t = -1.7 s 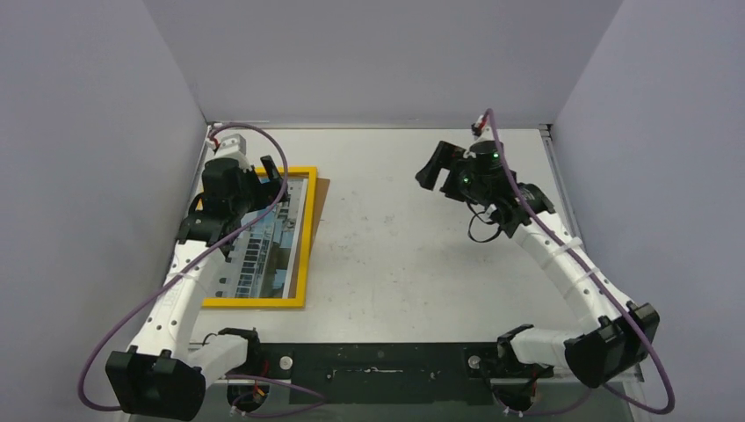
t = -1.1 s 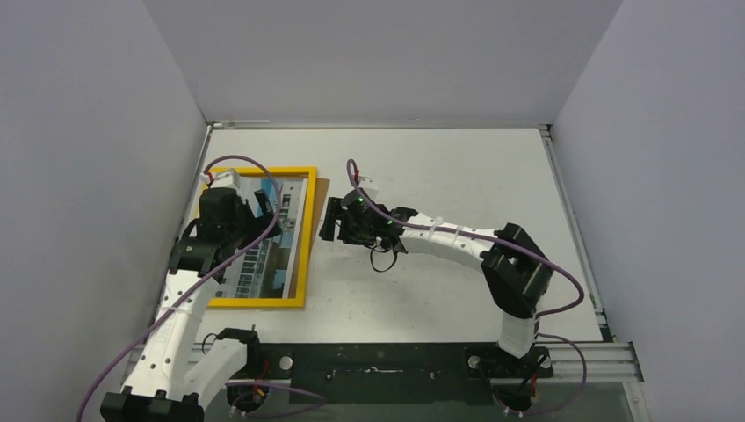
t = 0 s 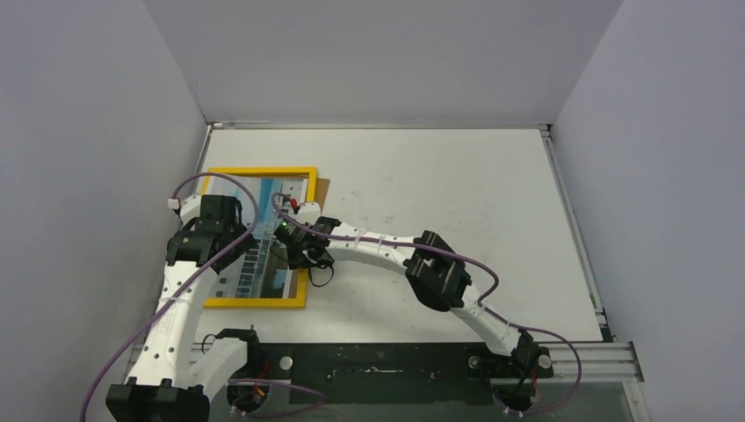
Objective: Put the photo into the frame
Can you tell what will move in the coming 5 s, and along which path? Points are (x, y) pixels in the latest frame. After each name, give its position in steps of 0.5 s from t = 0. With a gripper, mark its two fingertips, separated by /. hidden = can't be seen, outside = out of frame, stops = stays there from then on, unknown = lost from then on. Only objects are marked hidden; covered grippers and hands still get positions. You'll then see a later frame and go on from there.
yellow wooden picture frame: (255, 237) (253, 238) (251, 240) (271, 234) (297, 226) (335, 225) (368, 232) (381, 237) stops
photo of building and sky: (254, 237) (253, 238) (253, 239) (262, 243) (275, 247) (278, 248) stops
robot's left gripper: (209, 269)/(240, 247) (208, 272)/(237, 248) (210, 273)/(240, 249) (184, 238)/(218, 215) (195, 231)/(231, 214) (224, 240)/(257, 225) (269, 257)/(296, 241) (269, 247)/(296, 230) (260, 246)/(288, 229) (251, 261)/(278, 240) (253, 278)/(277, 255)
robot's right gripper: (298, 265)/(315, 262) (298, 264)/(305, 262) (299, 265)/(305, 264) (298, 247)/(304, 247) (348, 225)/(355, 225) (396, 238)/(402, 238) (430, 251)/(436, 250) (442, 253)/(461, 250) (390, 223)/(415, 218) (326, 253)/(342, 247) (319, 257)/(332, 253)

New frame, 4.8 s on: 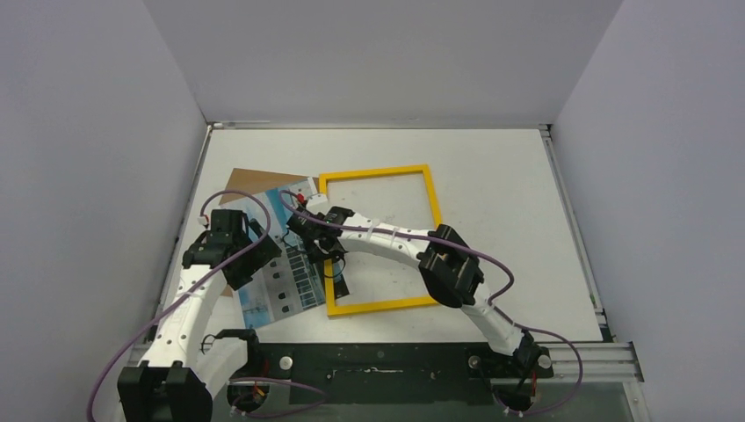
yellow wooden picture frame: (383, 238) (383, 238) (380, 231) (376, 221) (374, 203) (372, 191) (372, 190) (371, 190) (368, 190) (375, 190) (389, 185)
robot's left gripper: (253, 277)/(278, 255) (250, 278)/(274, 255) (254, 276)/(279, 253) (264, 266)/(287, 244) (297, 220)/(310, 205) (336, 211)/(343, 199) (346, 200)/(347, 197) (346, 188)/(348, 186) (350, 189)/(353, 187) (349, 193)/(354, 190) (331, 192)/(346, 184)
robot's right gripper: (319, 257)/(333, 252) (319, 256)/(330, 254) (322, 256)/(328, 255) (318, 232)/(324, 232) (331, 193)/(336, 195) (327, 171)/(331, 174) (331, 171)/(335, 174) (341, 149)/(355, 155) (346, 152)/(360, 157) (348, 153)/(357, 158) (385, 146)/(392, 150)

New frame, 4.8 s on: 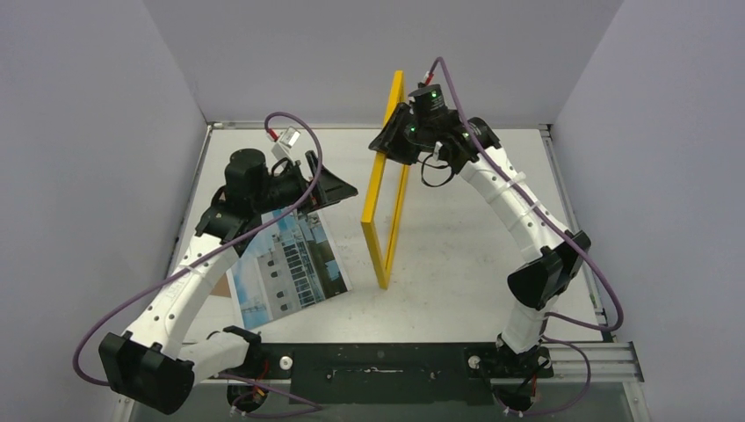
yellow wooden picture frame: (389, 187) (390, 183) (373, 176) (372, 174) (382, 175) (386, 178) (391, 184) (398, 202) (406, 211) (413, 217) (418, 222)
robot's left gripper: (341, 197)/(356, 190) (299, 195)/(315, 180) (325, 235)/(344, 220) (346, 219)/(364, 205) (376, 209)/(388, 197) (386, 205)/(392, 198) (380, 207)/(383, 203) (351, 204)/(355, 202) (351, 209)/(355, 207) (359, 202)/(363, 200) (363, 201)/(367, 199)
robot's right gripper: (372, 147)/(380, 152) (374, 146)/(381, 150) (362, 133)/(367, 138) (361, 123)/(365, 129) (363, 124)/(366, 129) (367, 128)/(370, 134) (384, 134)/(386, 139) (447, 167)/(452, 171) (454, 201)/(458, 204) (464, 212)/(469, 214) (466, 226)/(473, 228)

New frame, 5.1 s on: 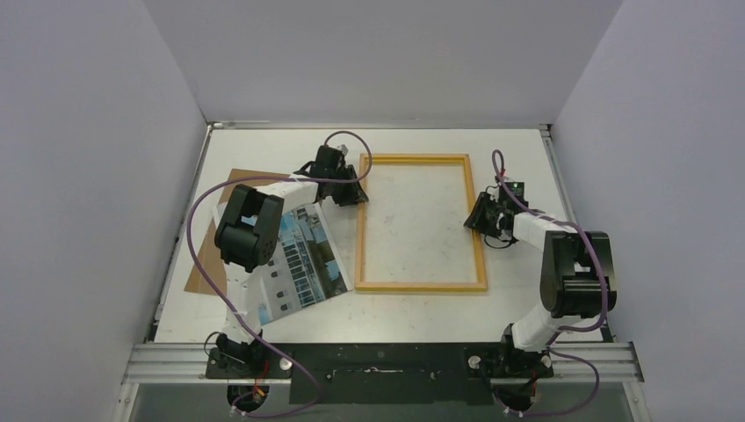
robot's left gripper: (363, 201)/(367, 199) (361, 203)/(366, 202) (343, 202)/(363, 194) (274, 195)/(299, 181) (258, 259)/(279, 242) (235, 254)/(255, 234) (202, 259)/(222, 235) (207, 291)/(221, 262) (208, 276)/(224, 248) (221, 272)/(236, 250) (236, 266)/(247, 249)
robot's right gripper: (465, 225)/(473, 228) (470, 215)/(494, 226) (464, 211)/(487, 222) (430, 209)/(453, 219) (336, 229)/(357, 229) (312, 249)/(330, 250) (293, 251)/(309, 251) (294, 251)/(310, 250) (303, 256)/(320, 252) (328, 227)/(344, 227) (322, 227)/(338, 227)

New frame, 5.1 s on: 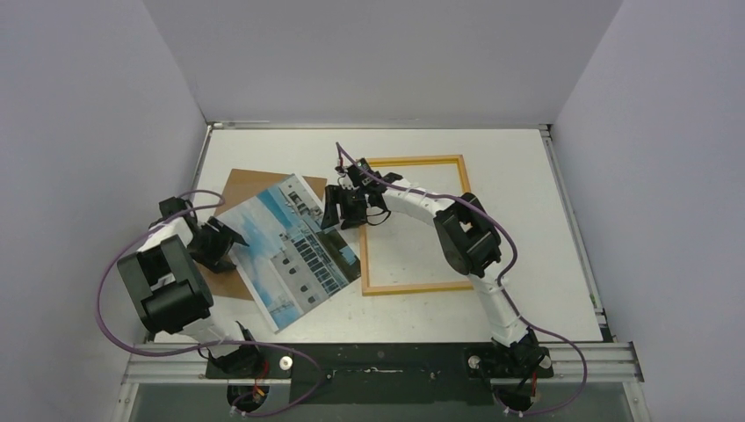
photo of building and sky: (290, 248) (294, 241) (297, 237) (297, 236) (296, 233) (302, 220) stops
robot's left gripper: (237, 264)/(247, 247) (242, 239)/(251, 222) (234, 218)/(245, 202) (232, 220)/(248, 202) (236, 232)/(252, 213) (245, 247)/(259, 228) (249, 263)/(259, 249) (248, 274)/(248, 274) (250, 277)/(250, 277) stops
robot's right gripper: (322, 227)/(338, 227) (327, 223)/(344, 220) (330, 285)/(341, 276) (328, 308)/(333, 302) (312, 297)/(318, 292) (301, 283)/(311, 277) (306, 286)/(323, 286) (299, 284)/(312, 289) (293, 281)/(306, 290) (288, 286)/(304, 293) (286, 285)/(299, 293)

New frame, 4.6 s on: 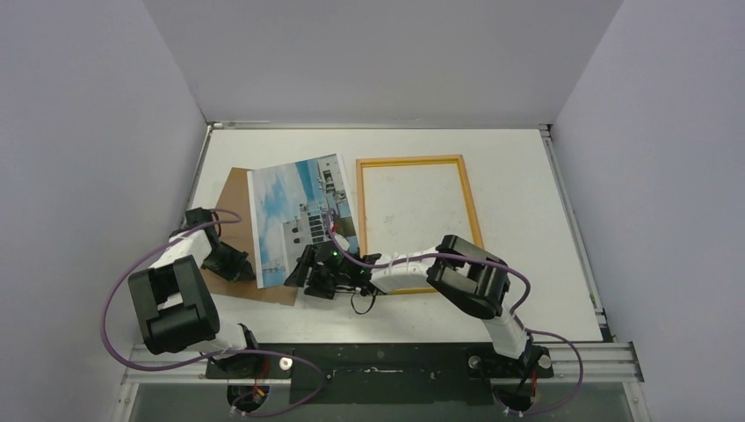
photo of building and sky: (303, 219) (303, 218) (303, 217) (298, 215) (290, 212) (297, 213) (302, 211) (296, 202) (286, 199) (281, 206) (280, 216)
clear plastic sheet: (292, 242) (292, 242) (292, 242) (286, 244) (273, 247) (277, 251) (282, 256) (284, 256) (296, 242) (333, 214) (368, 196)
robot's left gripper: (254, 277)/(254, 277) (255, 278)/(255, 278) (251, 281)/(251, 281) (228, 256)/(230, 253) (253, 238)/(260, 227) (260, 236)/(270, 220) (269, 245)/(273, 235) (259, 221)/(259, 221) (235, 208)/(235, 208) (235, 218)/(235, 218) (233, 212)/(233, 212)
robot's right gripper: (286, 286)/(303, 293) (291, 288)/(297, 292) (296, 291)/(296, 291) (299, 286)/(299, 286) (314, 280)/(314, 280) (330, 284)/(330, 284) (334, 286)/(334, 286) (335, 287)/(335, 287) (343, 278)/(343, 278) (393, 240)/(393, 240) (433, 236)/(433, 236)

